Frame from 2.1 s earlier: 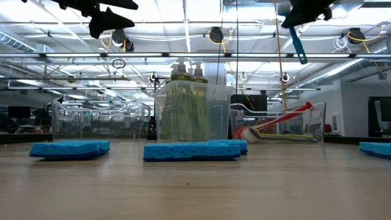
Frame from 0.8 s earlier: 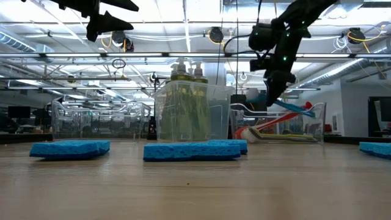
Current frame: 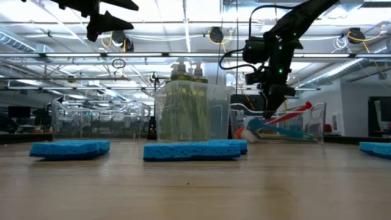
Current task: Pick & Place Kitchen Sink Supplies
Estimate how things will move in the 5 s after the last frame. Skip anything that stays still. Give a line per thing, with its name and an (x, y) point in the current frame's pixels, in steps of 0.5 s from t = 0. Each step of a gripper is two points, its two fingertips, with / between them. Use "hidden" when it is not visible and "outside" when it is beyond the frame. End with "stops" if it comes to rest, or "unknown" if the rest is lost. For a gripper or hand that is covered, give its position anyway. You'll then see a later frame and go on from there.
blue sponge: (389, 150) (389, 150) (389, 150) (389, 150) (389, 150) (389, 150) (389, 150) (377, 146) (310, 101) (239, 55) (210, 41)
robot's left gripper: (136, 26)/(139, 8) (136, 26)/(139, 8) (135, 27)/(139, 8) (136, 23)/(137, 2) (133, 31)/(133, 11) (133, 31)/(133, 12) (133, 31)/(132, 12) (133, 30)/(133, 11) (135, 26)/(134, 6) (149, 23)/(150, 0) (173, 28)/(178, 9)
robot's right gripper: (267, 117)/(265, 116) (260, 87)/(259, 85) (287, 39)/(288, 44) (368, 66)/(375, 74) outside outside outside outside (315, 109)/(315, 109) (244, 59)/(244, 59) (220, 46)/(220, 46)

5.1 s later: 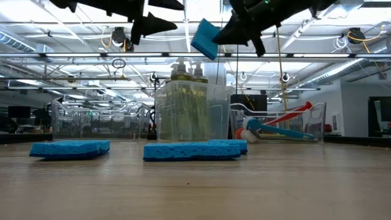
blue sponge: (206, 39) (198, 30) (193, 28) (163, 37) (132, 45) (115, 59) (119, 80) (124, 101) (123, 110) (123, 113) (122, 117)
robot's left gripper: (178, 26)/(184, 8) (188, 36)/(196, 22) (194, 35)/(197, 30) (184, 46)/(184, 45) (130, 37)/(130, 37) (117, 67)/(117, 67) (129, 96)/(129, 95) (132, 111)/(132, 111) (123, 113)/(123, 113) (122, 115)/(122, 115) (122, 120)/(122, 120)
robot's right gripper: (215, 43)/(215, 43) (206, 32)/(206, 32) (202, 28)/(202, 28) (213, 26)/(215, 29) (243, 32)/(246, 35) (249, 41)/(252, 41) (252, 46)/(255, 46) stops

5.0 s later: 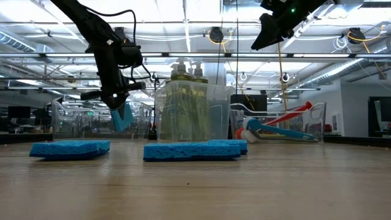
blue sponge: (122, 117) (122, 124) (122, 129) (122, 129) (122, 129) (122, 129) (121, 129) (117, 129) (107, 135) stops
robot's left gripper: (122, 120)/(122, 120) (121, 120)/(126, 119) (115, 106)/(128, 103) (133, 96)/(142, 92) (131, 113)/(135, 112) (126, 118)/(127, 118) (137, 108)/(137, 108) (128, 124)/(129, 124) (126, 114)/(128, 114) (108, 67)/(108, 67) (66, 85)/(75, 83)

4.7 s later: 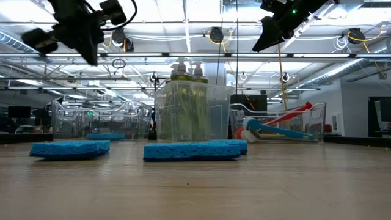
blue sponge: (70, 150) (70, 150) (70, 150) (70, 149) (77, 137) (108, 84) (121, 50) (103, 77) (97, 97) (94, 112) (84, 125)
robot's left gripper: (95, 67)/(96, 66) (64, 94)/(81, 90) (40, 129)/(82, 124) (38, 165)/(76, 162) (56, 167)/(58, 167) (111, 80)/(111, 80) (120, 48)/(120, 48) (99, 74)/(99, 74) (95, 97)/(95, 97) (89, 111)/(89, 111) (79, 121)/(81, 121)

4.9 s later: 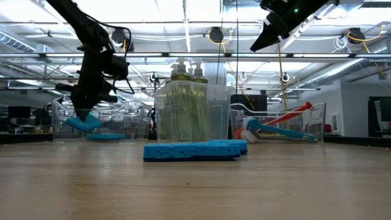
blue sponge: (84, 123) (81, 134) stops
blue sponge: (226, 147) (226, 147) (226, 147) (226, 147) (226, 147) (226, 147) (226, 147) (224, 147) (221, 145) (250, 145) (268, 145)
robot's left gripper: (78, 121)/(80, 121) (78, 119)/(85, 122) (89, 96)/(101, 95) (98, 66)/(107, 59) (104, 52)/(110, 44) (109, 43)/(113, 34) (109, 40)/(111, 30) stops
robot's right gripper: (252, 49)/(254, 49) (252, 49)/(254, 49) (251, 47)/(253, 51) (248, 39)/(250, 48) (244, 54)/(251, 64) (244, 98)/(255, 105) (240, 106)/(253, 114) (229, 134)/(243, 141) (238, 146)/(252, 151) (266, 122)/(278, 125) (270, 147)/(283, 149)

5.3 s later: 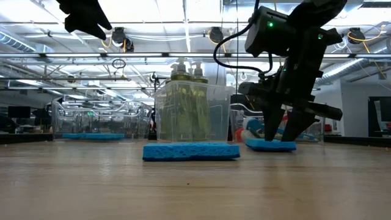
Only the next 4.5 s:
blue sponge: (271, 145) (269, 145) (266, 145) (262, 145) (260, 145) (259, 145) (255, 136) (229, 87) (211, 43) (208, 27)
robot's left gripper: (108, 40)/(112, 29) (108, 40)/(112, 29) (109, 39)/(112, 29) (113, 36)/(117, 24) (115, 38)/(119, 27) (125, 45)/(130, 35) (130, 45)/(135, 33) (147, 34)/(151, 18) (169, 39)/(173, 22) (189, 23)/(195, 4)
robot's right gripper: (273, 149)/(285, 152) (270, 128)/(283, 132) (275, 143)/(288, 148) (269, 141)/(282, 146) (267, 141)/(280, 147) (270, 152)/(275, 154) (267, 143)/(267, 143) (235, 89)/(235, 89) (219, 48)/(219, 48) (217, 33)/(217, 33)

